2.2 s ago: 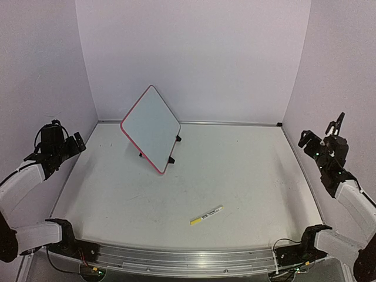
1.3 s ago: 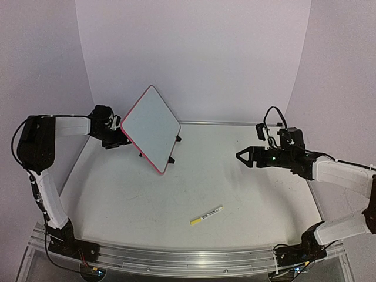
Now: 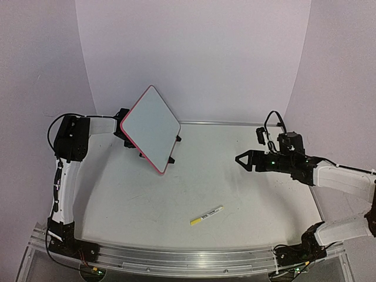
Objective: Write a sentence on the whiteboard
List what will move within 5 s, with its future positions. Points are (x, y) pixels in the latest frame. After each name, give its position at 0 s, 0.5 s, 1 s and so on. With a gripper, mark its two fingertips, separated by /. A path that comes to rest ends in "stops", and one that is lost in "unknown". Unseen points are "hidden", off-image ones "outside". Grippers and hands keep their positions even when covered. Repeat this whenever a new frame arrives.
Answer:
red-framed whiteboard: (152, 129) (156, 135) (161, 141) (166, 149) (166, 149) (166, 149) (166, 149) (168, 149) (180, 145) (187, 143) (189, 142)
left gripper: (147, 146)/(145, 143) (148, 147)/(146, 145) (149, 150)/(148, 147) (154, 154)/(152, 151) (130, 141)/(128, 132) (116, 137)/(107, 126) (104, 134)/(89, 124) (103, 137)/(88, 126) (103, 141)/(89, 129) (103, 146)/(89, 134) (115, 162)/(101, 151)
right gripper: (236, 160)/(236, 157) (233, 164)/(234, 162) (227, 171)/(227, 169) (214, 183)/(213, 179) (198, 178)/(198, 174) (198, 176)/(198, 171) (198, 174)/(199, 169) (199, 173)/(200, 169) (204, 176)/(206, 170) (209, 177)/(211, 171) (213, 175)/(214, 166)

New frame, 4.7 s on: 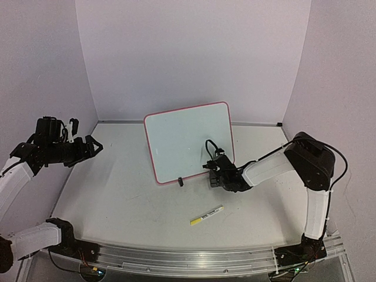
white marker pen: (208, 214) (208, 214) (208, 214) (208, 214) (208, 214) (208, 216) (210, 217) (203, 216) (208, 197) (213, 203) (212, 205)
yellow marker cap: (196, 221) (196, 221) (196, 221) (196, 221) (196, 221) (198, 224) hidden hidden (193, 205) (195, 210) (195, 213)
left gripper: (103, 147)/(89, 136) (123, 169)/(109, 158) (155, 193)/(150, 184) (188, 217)/(191, 210) (194, 224)/(198, 217) (194, 229)/(199, 221) (196, 228)/(201, 223) (190, 224)/(194, 220) (190, 209)/(191, 205) (192, 214)/(193, 210) (192, 217)/(193, 213)
right gripper: (211, 177)/(213, 171) (215, 173)/(216, 163) (226, 161)/(227, 154) (238, 148)/(239, 145) (239, 149)/(241, 147) (240, 152)/(241, 149) (240, 152)/(241, 149) (235, 162)/(236, 159) (227, 187)/(227, 183) (218, 204)/(215, 199) (207, 208)/(205, 204)

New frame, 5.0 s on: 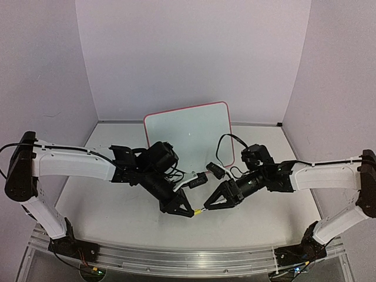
white marker pen: (212, 206) (212, 208) (211, 209) (210, 204) (207, 198) (208, 199) (210, 199) (225, 175) (228, 173) (232, 163) (234, 169)
yellow marker cap: (195, 213) (194, 215) (193, 217) (191, 212) (189, 205) (190, 206) (189, 208) (174, 205) (156, 191) (126, 186) hidden
left gripper: (192, 217)/(193, 213) (190, 220)/(192, 215) (190, 221)/(192, 217) (192, 218)/(193, 213) (193, 214)/(194, 209) (192, 212)/(193, 207) (191, 213)/(192, 209) (176, 210)/(177, 206) (159, 196)/(160, 192) (129, 188)/(131, 185) (131, 184)/(133, 181)
right gripper: (206, 209)/(204, 204) (205, 211)/(203, 207) (204, 212)/(203, 209) (203, 207)/(202, 204) (203, 201)/(201, 198) (204, 202)/(202, 198) (206, 202)/(203, 199) (225, 176)/(223, 173) (228, 173)/(226, 170) (230, 164)/(230, 160) (229, 171)/(229, 168)

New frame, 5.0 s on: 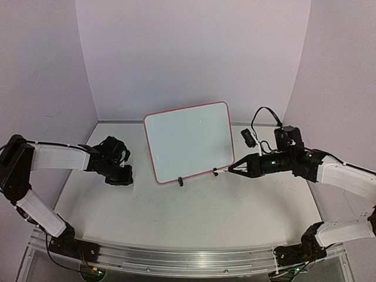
white marker pen: (234, 170) (236, 171) (239, 170) (241, 169) (239, 165) (213, 156) (194, 147) (182, 143) (171, 134) (165, 131) (164, 128)
left gripper: (131, 184)/(133, 181) (133, 185)/(135, 183) (131, 181)/(132, 176) (127, 171)/(126, 162) (122, 153)/(116, 143) (141, 139)/(136, 133) (152, 134)/(150, 130) (149, 138)/(149, 135) (148, 140)/(148, 137) (149, 140)/(148, 137) (151, 142)/(150, 138)
right gripper: (229, 171)/(229, 168) (231, 172)/(231, 169) (234, 171)/(234, 168) (237, 170)/(237, 167) (236, 165)/(236, 162) (210, 157)/(210, 154) (190, 148)/(190, 145) (178, 143)/(178, 141) (166, 134)/(166, 131) (161, 131)/(161, 128) (160, 128)/(160, 126)

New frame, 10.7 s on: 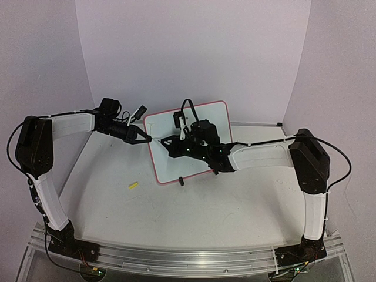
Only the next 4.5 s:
white marker pen: (166, 142) (168, 138) (166, 132) (166, 134) (165, 137) (165, 140) (166, 140) (166, 139) stops
right gripper: (160, 142)/(161, 139) (162, 138)/(163, 135) (161, 132)/(162, 129) (160, 134)/(161, 131) (160, 137)/(161, 134) (161, 140)/(161, 137) (162, 139)/(162, 137) (162, 139)/(162, 136) (162, 137)/(162, 134) (162, 135)/(162, 132)

